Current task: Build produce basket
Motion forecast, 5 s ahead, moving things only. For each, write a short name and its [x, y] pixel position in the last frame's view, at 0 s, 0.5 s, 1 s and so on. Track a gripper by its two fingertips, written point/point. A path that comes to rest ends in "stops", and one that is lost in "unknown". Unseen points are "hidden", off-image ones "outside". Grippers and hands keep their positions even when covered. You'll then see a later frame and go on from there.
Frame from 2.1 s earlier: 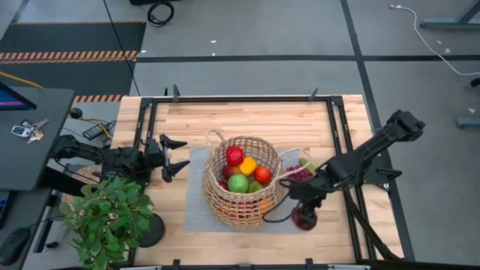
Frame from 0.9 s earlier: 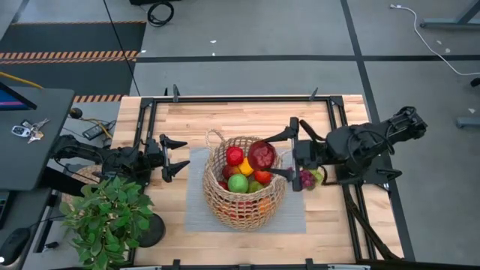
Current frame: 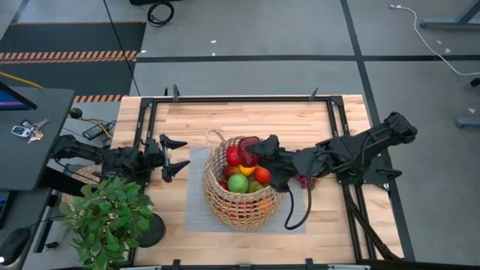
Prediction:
dark red apple: [250, 151] [245, 143] [247, 146] [245, 152] [237, 165] [234, 170] [238, 170] [245, 168] [251, 167] stops
robot's right gripper: [251, 159]/[245, 148] [242, 153]/[244, 130] [245, 145]/[252, 135] [245, 151]/[251, 142] [240, 177]/[244, 163] [238, 181]/[236, 164] [240, 172]/[241, 152] [268, 136]/[273, 116] [305, 121]/[315, 105] [308, 155]/[316, 140] [312, 168]/[322, 156]

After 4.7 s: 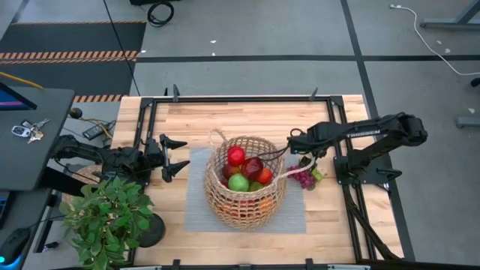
dark red apple: [252, 167] [251, 167] [251, 167] [251, 167] [251, 167] [245, 167] [236, 167] stops
light green cucumber: [311, 169] [311, 169] [311, 169] [311, 170] [311, 170] [306, 170] [300, 169] [299, 168] stops
purple grape bunch: [301, 177] [301, 177] [301, 177] [301, 177] [301, 178] [296, 178] [288, 178] stops
woven basket: [245, 181] [245, 181] [245, 181] [244, 181] [243, 181] [237, 181] [228, 182] stops
gray placemat: [246, 191] [246, 191] [246, 191] [246, 191] [246, 191] [242, 191] [236, 191] stops
robot's right gripper: [310, 161]/[320, 147] [311, 167]/[321, 154] [316, 162]/[330, 151] [317, 176]/[329, 166] [314, 178]/[324, 165] [307, 184]/[315, 170] [302, 179]/[311, 165] [294, 170]/[302, 156] [295, 171]/[302, 158] [292, 163]/[297, 156] [289, 163]/[295, 155]

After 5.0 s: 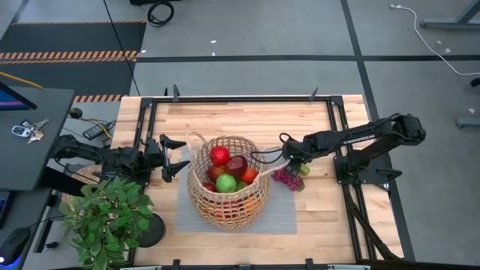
light green cucumber: [299, 165] [300, 165] [302, 160] [301, 134] [295, 111] [269, 139] [246, 149] [235, 153] [226, 158] [221, 166] [217, 172]
robot's right gripper: [289, 163]/[295, 155] [291, 164]/[297, 155] [295, 162]/[299, 157] [293, 136]/[298, 130] [287, 109]/[291, 102] [265, 140]/[263, 129] [241, 151]/[241, 140] [228, 157]/[227, 146] [223, 158]/[219, 150] [217, 165]/[213, 157] [219, 170]/[215, 161]

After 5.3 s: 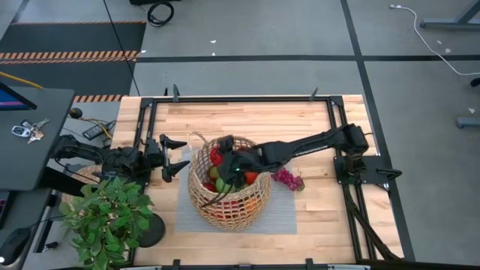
purple grape bunch: [287, 178] [287, 178] [287, 178] [287, 178] [287, 178] [287, 178] [288, 178] [289, 177] [287, 169] [293, 154] [301, 129]
robot's right gripper: [221, 168]/[216, 154] [238, 145]/[243, 125] [284, 168]/[291, 150] [287, 190]/[293, 175] [287, 178]/[294, 161] [287, 179]/[292, 160] [283, 178]/[288, 160] [281, 182]/[285, 165] [281, 172]/[285, 160] [281, 160]/[286, 151] [293, 126]/[302, 119]

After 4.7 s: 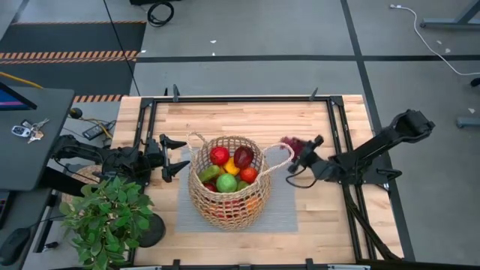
purple grape bunch: [295, 147] [305, 117] [292, 121] [287, 127] [256, 142] [233, 159] [227, 171] stops
robot's right gripper: [285, 146]/[292, 139] [298, 116]/[307, 109] [290, 112]/[299, 102] [285, 125]/[289, 112] [256, 132]/[259, 121] [223, 156]/[223, 145] [221, 170]/[221, 158] [234, 157]/[235, 139] [268, 161]/[268, 143] [292, 165]/[289, 149] [301, 167]/[297, 152]

